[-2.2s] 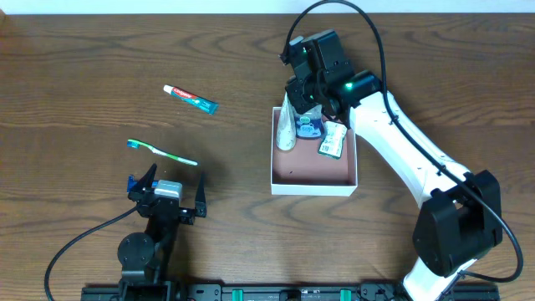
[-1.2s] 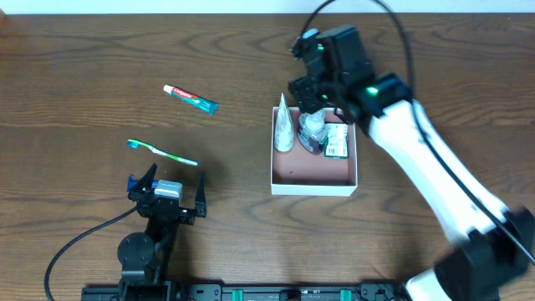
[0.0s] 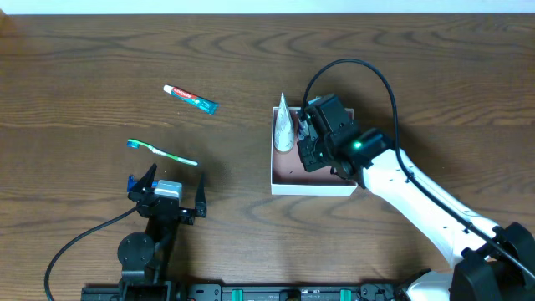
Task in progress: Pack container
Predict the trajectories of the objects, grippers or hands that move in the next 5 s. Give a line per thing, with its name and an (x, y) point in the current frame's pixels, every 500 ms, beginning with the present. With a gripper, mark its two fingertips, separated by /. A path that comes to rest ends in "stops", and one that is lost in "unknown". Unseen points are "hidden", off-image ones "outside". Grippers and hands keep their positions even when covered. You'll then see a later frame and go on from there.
robot's left gripper: (156, 166)/(201, 174) (156, 166)/(201, 174) (156, 166)/(201, 174) (156, 166)/(201, 174) (156, 166)/(201, 174) (156, 166)/(201, 174) (156, 166)/(201, 174) (156, 166)/(201, 174) (156, 166)/(201, 174) (156, 166)/(201, 174) (153, 159)/(197, 158)
robot's right gripper: (307, 148)/(309, 148) (313, 146)/(316, 145) (320, 133)/(323, 132) (318, 135)/(320, 134) (318, 133)/(321, 132) (319, 136)/(323, 135) (318, 140)/(342, 133) (374, 107)/(426, 110) (482, 115)/(524, 150) (471, 130)/(512, 163) (471, 130)/(512, 163)

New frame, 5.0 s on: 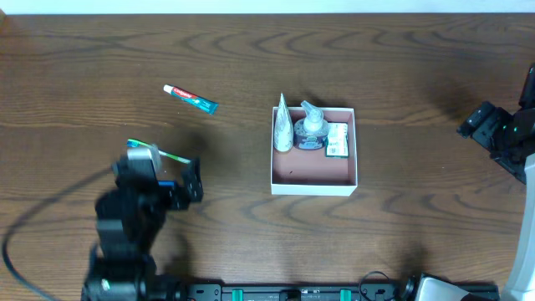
blue razor: (151, 183) (151, 183) (151, 183) (151, 183) (151, 183) (151, 183) (151, 183) (151, 183) (152, 183) (154, 183) (155, 152)
robot's left gripper: (153, 159)/(197, 158) (170, 123)/(211, 121) (175, 131)/(213, 123) (127, 170)/(153, 134) (127, 186)/(147, 148) (141, 196)/(157, 162) (147, 199)/(162, 169) (149, 192)/(163, 169) (156, 193)/(161, 184) (159, 188)/(159, 187) (153, 158)/(154, 157)

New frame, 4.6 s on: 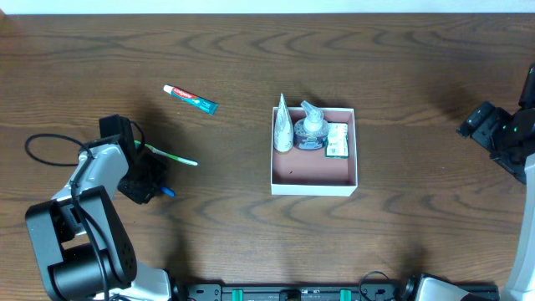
blue razor: (155, 182) (155, 144) (234, 127) hidden hidden hidden hidden hidden hidden hidden hidden
robot's left gripper: (160, 188)/(161, 187) (157, 147)/(158, 146) (232, 147)/(233, 147) (273, 167)/(274, 169) (305, 168)/(305, 170) (306, 163)/(306, 164) (305, 160)/(305, 162) (311, 153)/(311, 155) (312, 136)/(311, 170) (308, 120)/(314, 163) (250, 106)/(284, 142)

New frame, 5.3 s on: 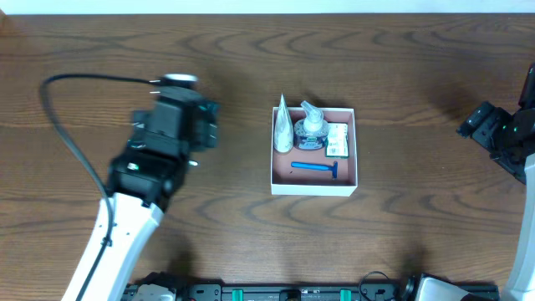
green and white toothbrush: (162, 152) (162, 152) (162, 152) (162, 152) (162, 153) (161, 153) (168, 126) (240, 112) (303, 144) (330, 172) (322, 169)
robot's left gripper: (154, 113)/(203, 114) (129, 140)/(167, 118) (150, 166)/(174, 136) (152, 167)/(168, 144) (161, 173)/(176, 155) (169, 165)/(170, 164) (176, 144)/(176, 143) (234, 98)/(234, 99) (299, 149)/(300, 150) (315, 171)/(315, 172) (306, 163)/(305, 164)

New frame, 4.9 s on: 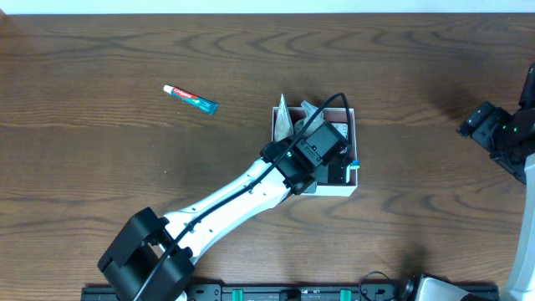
green and white toothbrush: (322, 169) hidden hidden (311, 171) stops
robot's left gripper: (305, 164)/(305, 165) (307, 155)/(306, 170) (327, 164)/(324, 180) (272, 94)/(289, 114) (148, 65)/(194, 69) (182, 105)/(220, 105) (184, 117)/(222, 111) (157, 69)/(200, 56) (166, 93)/(199, 71) (172, 108)/(200, 85) (175, 113)/(202, 90)

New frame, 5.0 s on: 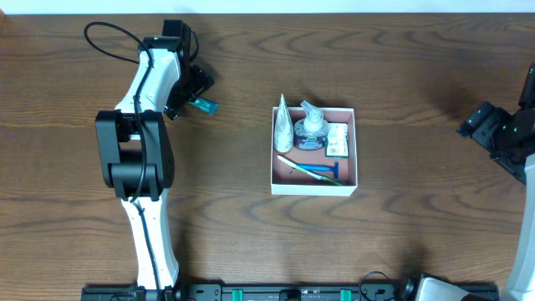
Colgate toothpaste tube: (191, 100) (191, 100) (191, 100) (190, 100) (185, 102) (185, 95) (186, 83) hidden hidden hidden hidden
robot's left gripper: (175, 113)/(202, 90) (176, 112)/(202, 89) (178, 109)/(201, 90) (180, 114)/(198, 99) (188, 111)/(190, 109) (180, 94)/(183, 93) (204, 87)/(208, 87) (289, 146)/(291, 149) (306, 156)/(308, 159) (317, 160)/(317, 164) (316, 166)/(316, 170)

